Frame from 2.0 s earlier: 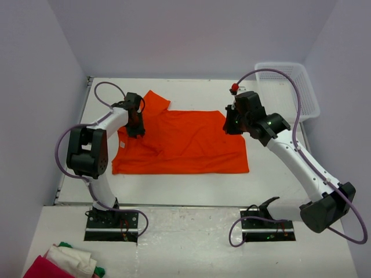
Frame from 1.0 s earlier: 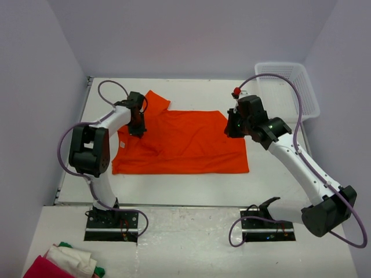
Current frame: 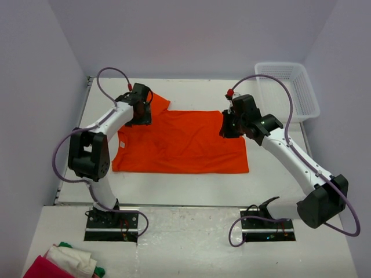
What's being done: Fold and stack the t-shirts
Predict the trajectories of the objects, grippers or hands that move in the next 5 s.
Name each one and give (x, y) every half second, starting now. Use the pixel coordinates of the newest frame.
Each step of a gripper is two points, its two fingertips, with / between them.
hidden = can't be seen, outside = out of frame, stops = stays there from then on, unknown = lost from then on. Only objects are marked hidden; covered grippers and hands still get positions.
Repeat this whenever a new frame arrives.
robot's left gripper: (133, 126)/(146, 125) (140, 134)/(140, 134) (143, 143)/(143, 143) (149, 147)/(149, 147) (150, 150)/(150, 150) (149, 149)/(149, 149) (147, 149)/(147, 149) (149, 144)/(149, 144) (148, 142)/(148, 142) (146, 144)/(146, 144) (152, 150)/(152, 150)
robot's right gripper: (220, 133)/(220, 133) (221, 134)/(221, 134) (224, 159)/(224, 159) (233, 151)/(241, 152) (237, 149)/(244, 150) (241, 151)/(242, 151) (242, 151)/(242, 151) (245, 151)/(245, 151) (244, 150)/(249, 152) (238, 140)/(238, 140) (204, 151)/(204, 151)

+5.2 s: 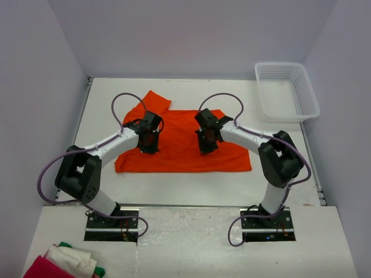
orange t-shirt: (179, 139) (178, 140) (171, 150) (167, 160) (172, 168) (174, 168) (174, 168) (174, 168) (174, 168) (175, 167) (177, 165)
robot's left gripper: (153, 153)/(153, 153) (153, 161)/(153, 161) (148, 174)/(148, 174) (141, 184)/(141, 184) (139, 181)/(139, 181) (146, 157)/(146, 157) (158, 152)/(158, 152) (162, 151)/(162, 151) stops
robot's right gripper: (202, 154)/(202, 154) (200, 161)/(200, 161) (195, 168)/(195, 168) (187, 184)/(187, 184) (196, 192)/(196, 192) (196, 146)/(209, 145) (221, 132)/(232, 132) (218, 138)/(227, 138) (216, 139)/(224, 140) (220, 139)/(220, 139) (216, 135)/(216, 135)

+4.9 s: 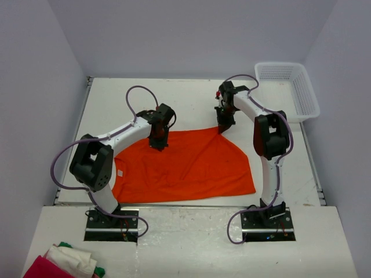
robot's left gripper: (161, 150)/(161, 150) (159, 152)/(159, 152) (158, 155)/(158, 155) (155, 156)/(155, 156) (155, 158)/(155, 158) (154, 157)/(154, 157) (153, 156)/(153, 156) (154, 156)/(154, 156) (154, 156)/(154, 156) (154, 156)/(154, 156) (150, 128)/(155, 128)
robot's right gripper: (220, 134)/(220, 134) (217, 142)/(217, 142) (216, 157)/(216, 157) (216, 159)/(216, 159) (209, 168)/(209, 168) (200, 171)/(212, 167) (209, 152)/(219, 150) (213, 157)/(222, 156) (216, 159)/(222, 158) (219, 159)/(220, 159) (219, 157)/(219, 157)

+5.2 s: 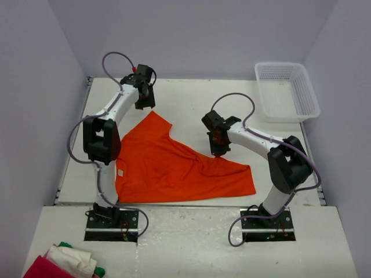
orange t-shirt: (173, 169) (173, 169) (173, 169) (173, 169) (173, 169) (174, 168) (176, 166) (178, 164) (181, 162) stops
robot's left gripper: (144, 109)/(151, 108) (143, 108)/(150, 108) (148, 110)/(155, 109) (152, 113)/(158, 113) (155, 113)/(155, 113) (153, 116)/(153, 116) (146, 110)/(146, 110) (141, 106)/(141, 106) (142, 104)/(142, 104) (142, 106)/(142, 106) (137, 103)/(137, 103)
robot's right gripper: (217, 156)/(217, 156) (216, 156)/(216, 156) (216, 156)/(216, 156) (216, 156)/(216, 156) (217, 156)/(217, 156) (223, 144)/(223, 144) (232, 136)/(232, 136) (243, 129)/(243, 129) (247, 127)/(247, 127) stops

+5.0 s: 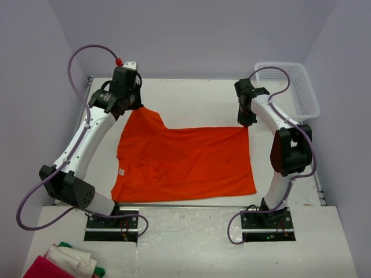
orange t-shirt: (181, 160) (182, 163) (182, 166) (183, 169) (184, 171) (184, 173) stops
robot's left gripper: (137, 103)/(137, 103) (138, 113)/(138, 113) (140, 123)/(140, 123) (139, 133)/(139, 133) (133, 142)/(133, 142) (128, 147)/(128, 147) (128, 155)/(128, 155) (129, 159)/(129, 159) (131, 166)/(131, 166) (131, 171)/(131, 171) (130, 164)/(131, 164)
robot's right gripper: (247, 126)/(247, 126) (247, 132)/(247, 132) (250, 137)/(250, 137) (251, 144)/(251, 144) (252, 149)/(252, 149) (251, 154)/(251, 154) (251, 157)/(251, 157) (243, 165)/(247, 166) (231, 154)/(240, 156) (223, 147)/(223, 147) (213, 143)/(213, 143)

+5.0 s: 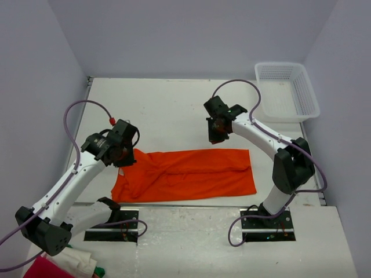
orange t-shirt: (184, 175) (184, 175) (184, 175) (182, 171) (180, 164) (178, 160) stops
robot's left gripper: (130, 164)/(131, 164) (141, 163)/(141, 163) (143, 166)/(143, 166) (144, 162)/(144, 162) (147, 138)/(147, 138) (146, 127)/(146, 127) (147, 135)/(147, 135) (148, 133)/(149, 133) (149, 136)/(150, 136) (145, 142)/(150, 142) (149, 143)/(149, 143)
robot's right gripper: (213, 143)/(213, 143) (218, 148)/(218, 148) (220, 152)/(220, 152) (219, 161)/(219, 161) (216, 164)/(216, 164) (201, 173)/(201, 173) (203, 159)/(203, 159) (207, 161)/(207, 161) stops

